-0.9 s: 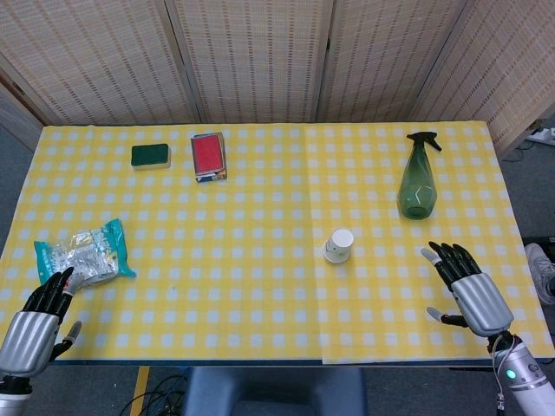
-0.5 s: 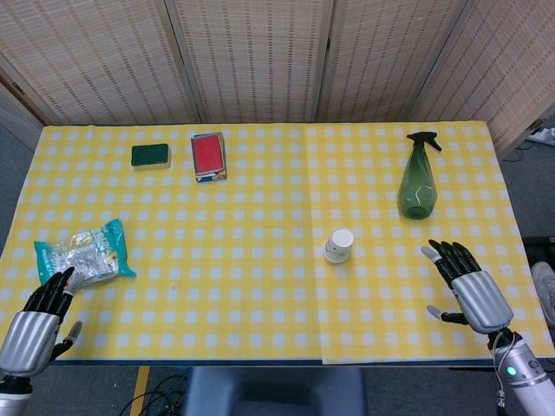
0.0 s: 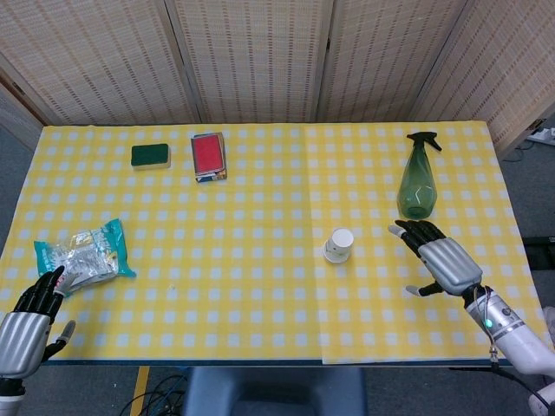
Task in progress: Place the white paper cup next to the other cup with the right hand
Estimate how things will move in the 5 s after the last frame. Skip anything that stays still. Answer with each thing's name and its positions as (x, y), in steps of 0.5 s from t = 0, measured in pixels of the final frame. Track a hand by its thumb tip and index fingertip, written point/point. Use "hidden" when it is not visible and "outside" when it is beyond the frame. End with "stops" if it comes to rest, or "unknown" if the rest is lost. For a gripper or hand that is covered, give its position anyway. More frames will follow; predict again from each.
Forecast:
white paper cup: (338, 245) (338, 245) (338, 245) (338, 245) (338, 244) (336, 240) (323, 232) (308, 239) (300, 246) stops
left robot hand: (73, 322)/(73, 275) (68, 320)/(67, 272) (65, 319)/(63, 272) (63, 320)/(62, 272) (61, 320)/(59, 274) (62, 322)/(59, 274) (64, 322)/(62, 275) (61, 323)/(57, 276) (55, 324)/(50, 276) stops
right robot hand: (408, 289)/(389, 228) (372, 263)/(352, 211) (356, 257)/(335, 213) (352, 256)/(333, 222) (348, 252)/(334, 226) (347, 248)/(332, 223) (336, 243)/(320, 214) (320, 248)/(304, 220) (310, 254)/(295, 230) (308, 256)/(292, 231) (314, 252)/(292, 206)

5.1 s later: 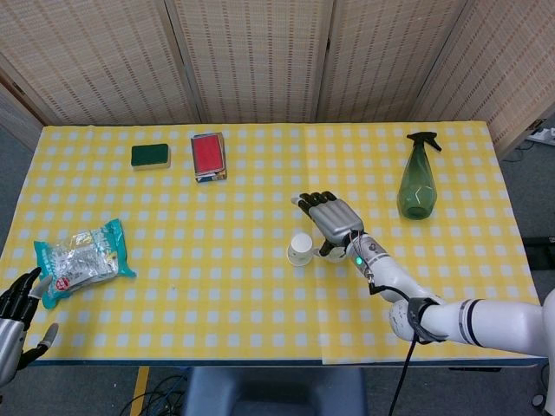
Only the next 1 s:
left robot hand: (55, 325)/(50, 277) (70, 322)/(71, 275) (76, 327)/(81, 279)
right robot hand: (316, 251)/(292, 200) (387, 276)/(371, 215) (420, 304)/(413, 245)

